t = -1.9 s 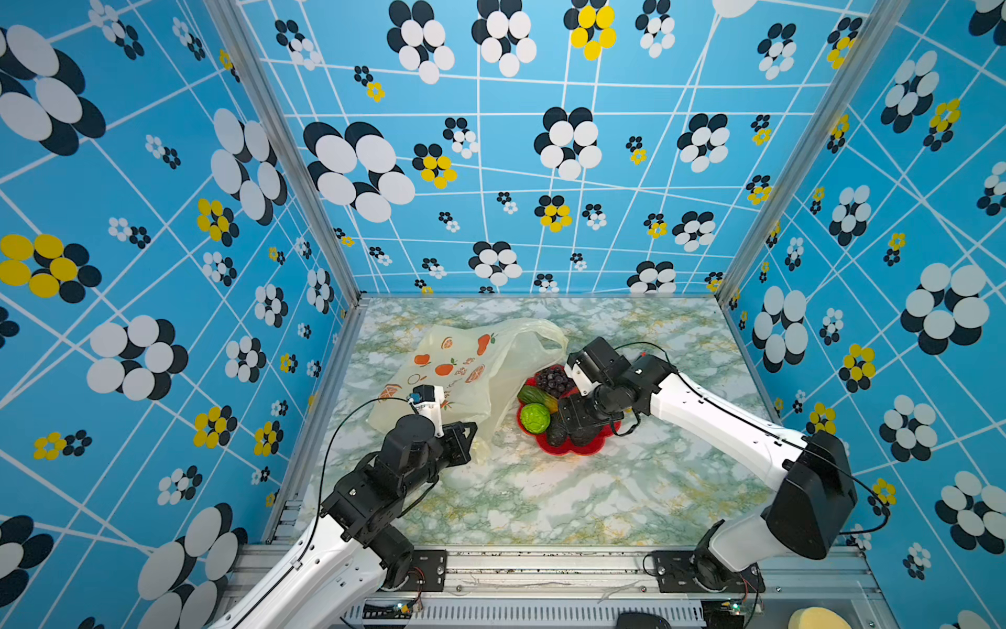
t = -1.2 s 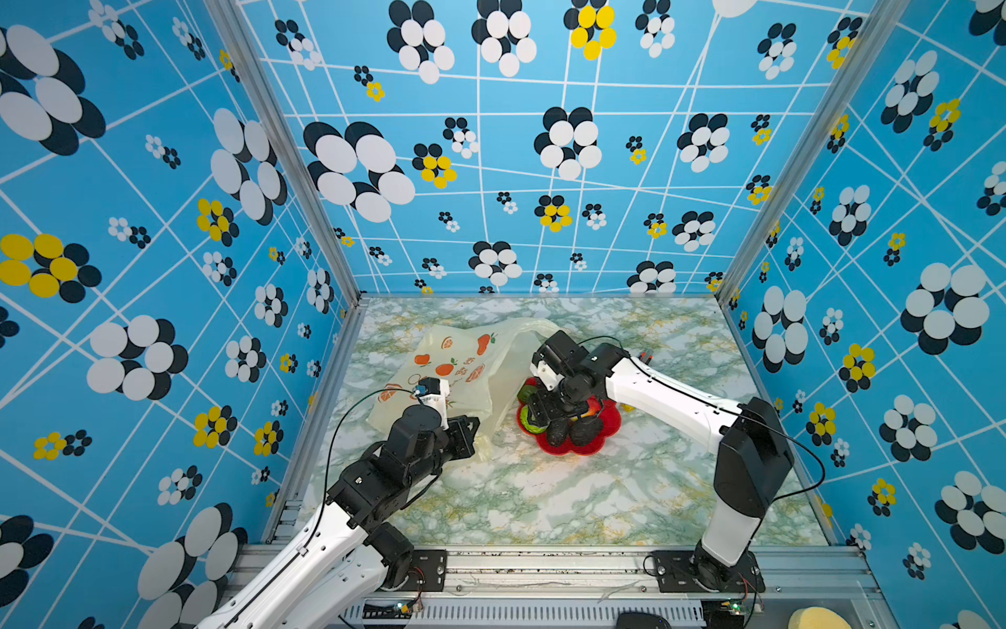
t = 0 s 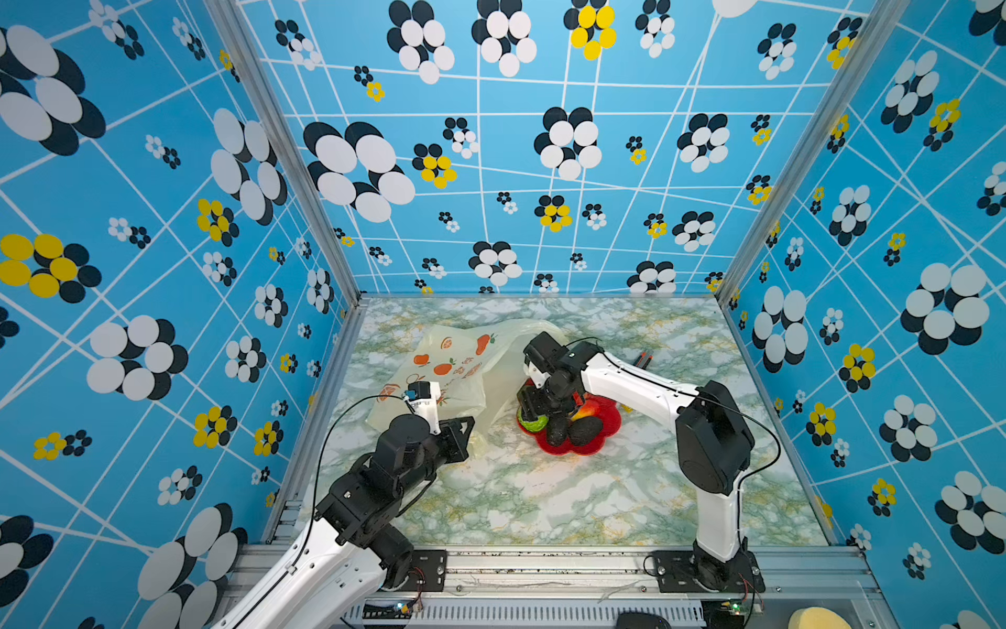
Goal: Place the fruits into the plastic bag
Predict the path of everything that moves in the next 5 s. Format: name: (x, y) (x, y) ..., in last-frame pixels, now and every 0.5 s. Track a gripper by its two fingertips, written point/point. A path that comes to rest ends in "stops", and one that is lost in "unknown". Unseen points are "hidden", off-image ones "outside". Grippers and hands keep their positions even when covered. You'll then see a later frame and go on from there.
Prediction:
round green fruit: (534, 418) (533, 417) (545, 411) (540, 392) (518, 382) (501, 392) hidden hidden hidden hidden hidden
robot's left gripper: (473, 420)/(473, 420) (470, 419)/(470, 419) (476, 419)/(476, 419) (478, 415)/(478, 415) (485, 408)/(485, 408) (490, 406)/(491, 405) (496, 406)/(496, 406) stops
robot's right gripper: (524, 418)/(548, 412) (525, 417)/(545, 414) (538, 417)/(557, 415) (541, 390)/(557, 394) (515, 374)/(526, 384) (496, 388)/(508, 398) (483, 393)/(496, 402) (468, 398)/(481, 407) (461, 397)/(482, 410) (461, 398)/(483, 411) (471, 401)/(496, 409)

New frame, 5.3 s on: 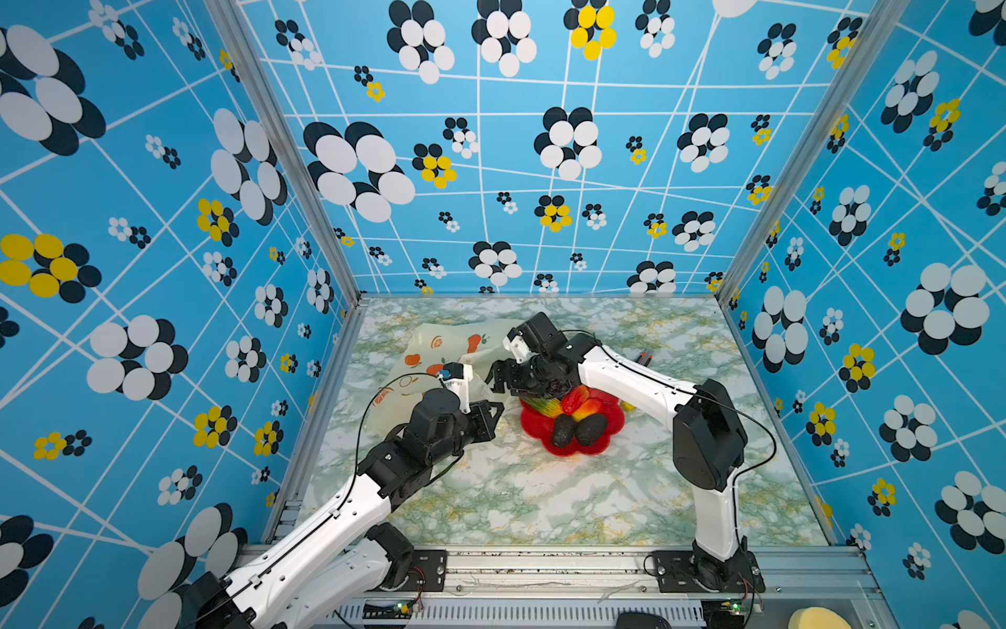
robot's right gripper: (483, 389)/(510, 393) (518, 387)/(548, 377) (566, 412)/(601, 406) (573, 425)/(608, 421) (573, 425)/(608, 423) (573, 428)/(606, 426) (563, 421)/(595, 425) (560, 410)/(590, 416) (566, 421)/(594, 425) (566, 428)/(585, 430) (574, 425)/(591, 426)

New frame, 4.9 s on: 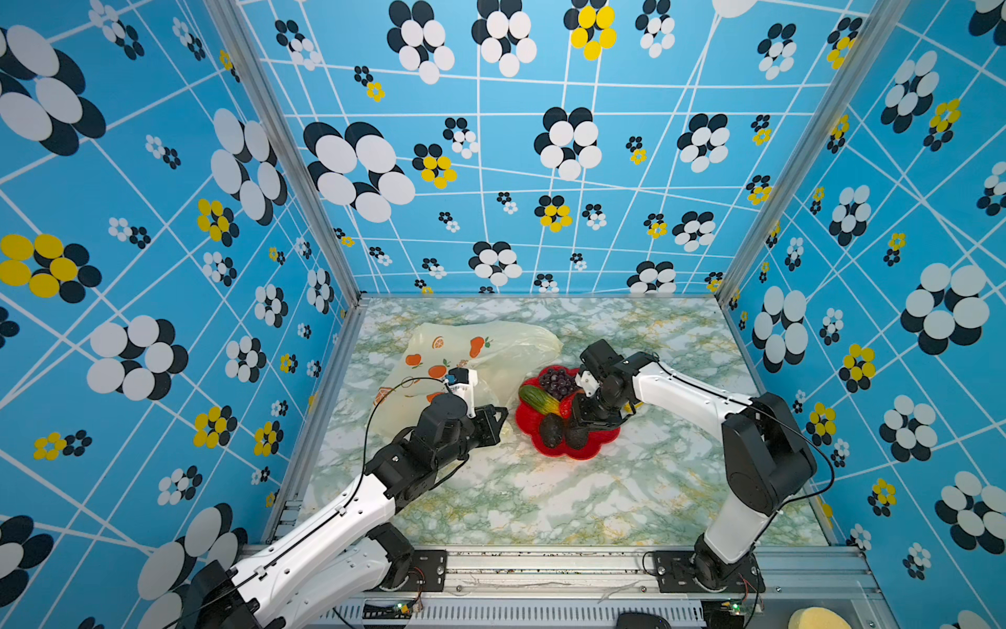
dark avocado: (577, 432) (591, 404) (555, 377) (514, 374) hidden hidden hidden hidden hidden hidden hidden
robot's right gripper: (570, 427)/(587, 429) (586, 397)/(601, 401) (565, 366)/(575, 374) (511, 368)/(522, 375) (459, 386)/(470, 393) (445, 396)/(460, 407) (461, 394)/(478, 402) (506, 360)/(525, 364) (543, 355)/(574, 357) (546, 398)/(579, 401) (535, 418)/(568, 421)

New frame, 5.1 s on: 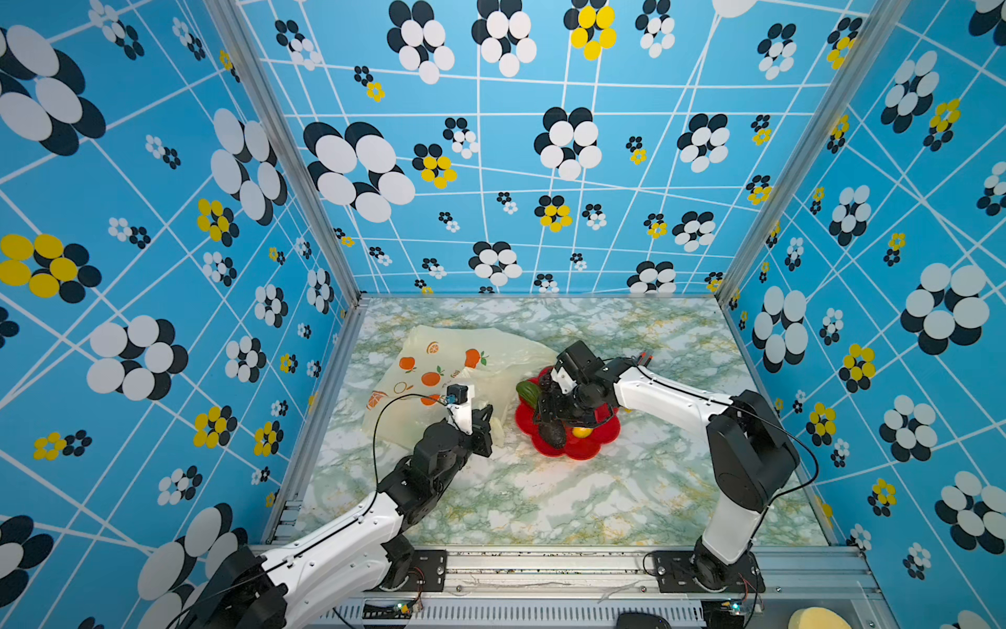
robot's right gripper: (534, 421)/(566, 424) (536, 426)/(562, 429) (542, 428)/(559, 429) (546, 423)/(561, 425) (547, 415)/(560, 420) (546, 404)/(557, 412) (550, 403)/(565, 411) (552, 424)/(579, 425) (550, 429)/(581, 429) (549, 429)/(579, 428) (539, 428)/(567, 426)

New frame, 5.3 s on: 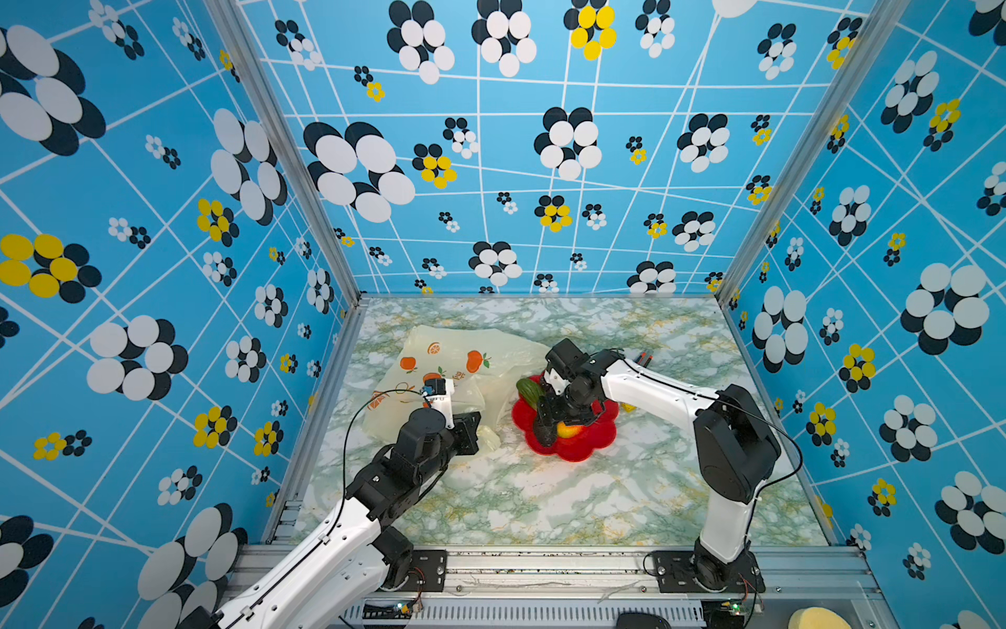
dark avocado: (545, 429) (546, 429) (547, 429) (546, 429) (550, 429) (544, 416) (512, 393) hidden hidden hidden hidden
robot's left gripper: (479, 415)/(479, 415) (479, 417)/(479, 417) (475, 415)/(476, 415) (475, 415)/(475, 415) (475, 417)/(475, 417) (476, 414)/(476, 414) (475, 411)/(475, 411) (477, 404)/(477, 404) (484, 391)/(484, 391) stops
robot's right gripper: (539, 426)/(565, 423) (546, 421)/(574, 417) (534, 429)/(561, 426) (534, 432)/(554, 431) (540, 434)/(557, 432) (537, 418)/(553, 419) (504, 392)/(517, 396) (463, 411)/(475, 414) (445, 420)/(456, 427) (429, 415)/(449, 428) (442, 408)/(464, 417)

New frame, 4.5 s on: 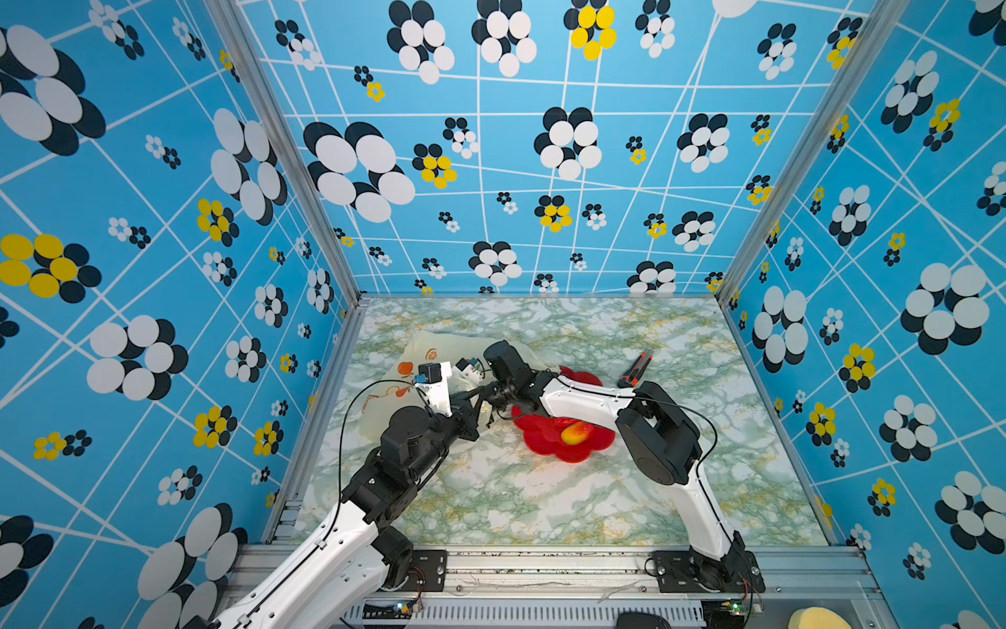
robot's left gripper: (484, 389)/(485, 389) (483, 391)/(483, 391) (492, 397)/(492, 397) stops
robot's right gripper: (430, 415)/(450, 428) (444, 405)/(466, 415) (489, 363)/(510, 377) (507, 354)/(527, 369) (525, 395)/(551, 399) (538, 403)/(556, 375) (527, 398)/(538, 377) (526, 399)/(537, 382) (525, 400)/(534, 387) (523, 404)/(530, 394) (520, 396)/(528, 388)

